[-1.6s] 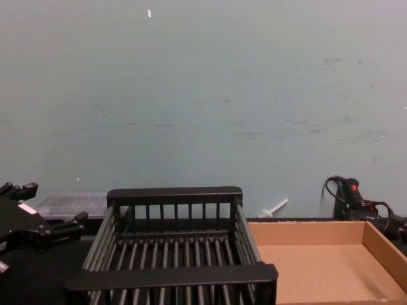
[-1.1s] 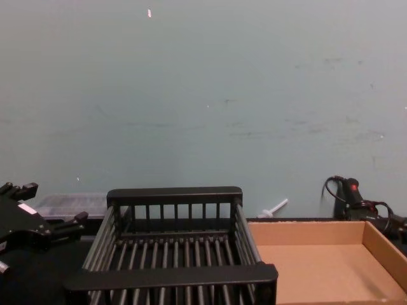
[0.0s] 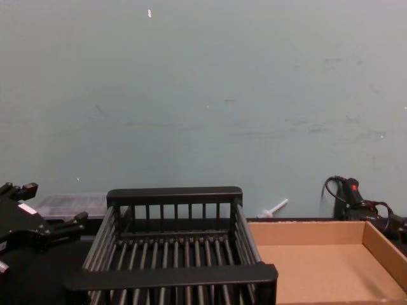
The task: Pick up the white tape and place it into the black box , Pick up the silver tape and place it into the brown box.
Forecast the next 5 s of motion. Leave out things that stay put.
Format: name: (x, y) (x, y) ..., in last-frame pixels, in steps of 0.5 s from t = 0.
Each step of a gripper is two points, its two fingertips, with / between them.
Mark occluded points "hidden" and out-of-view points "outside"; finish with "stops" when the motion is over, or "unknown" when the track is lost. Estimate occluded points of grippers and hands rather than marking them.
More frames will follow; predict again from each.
right gripper: (380, 225)/(406, 213) (381, 224)/(406, 212) (386, 222)/(406, 211) (391, 228)/(406, 219) (388, 262)/(406, 254) (385, 303)/(406, 297) outside outside outside outside outside

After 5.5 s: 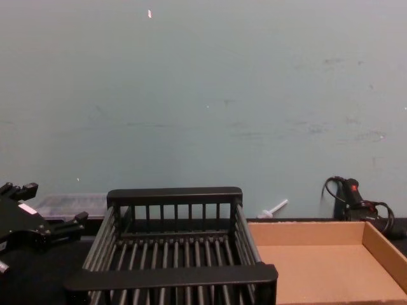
white tape roll: hidden hidden hidden hidden hidden (372, 267) (328, 220) (267, 198) (221, 205) (199, 221) (203, 245)
right gripper: outside outside outside outside outside (386, 247)/(393, 241) (343, 201)/(350, 196) (283, 181)/(290, 175) (236, 188)/(243, 182) (214, 199)/(221, 193) (211, 202)/(225, 190)

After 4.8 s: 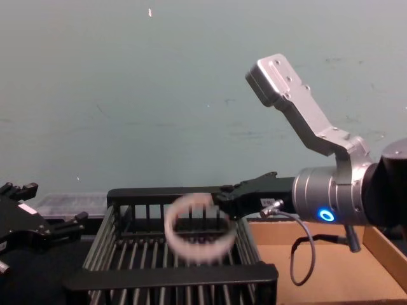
white tape roll: (200, 227) (206, 271) stops
right gripper: (214, 200)/(222, 193) (206, 206)/(230, 186) (197, 207)/(238, 182) (198, 205)/(239, 180) (237, 200)/(277, 172) (255, 243)/(294, 222) (273, 287)/(311, 271) outside outside outside outside

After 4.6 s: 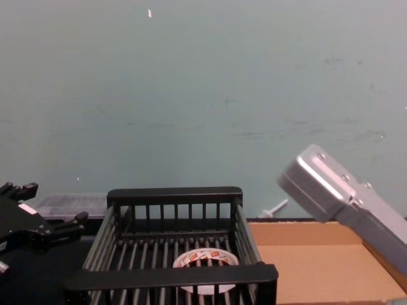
silver tape roll: hidden hidden hidden hidden hidden hidden hidden hidden (335, 299) (345, 237) (331, 205)
right gripper: outside outside outside outside outside outside outside outside (335, 278)/(345, 265) (349, 220)/(360, 210) (336, 191)/(344, 184)

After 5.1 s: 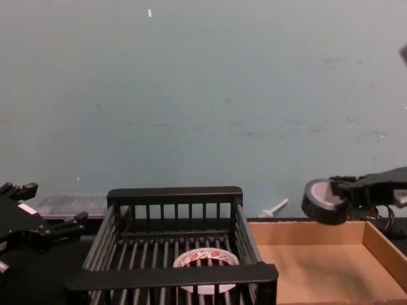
silver tape roll: (327, 201) (318, 223) (312, 245) (314, 264) stops
right gripper: (331, 187)/(339, 181) (323, 210)/(331, 204) (315, 227)/(326, 222) (307, 228)/(333, 219) (300, 230)/(337, 215) (302, 222)/(343, 207) (322, 203)/(370, 184) (340, 215)/(389, 187) (342, 226)/(392, 198) stops

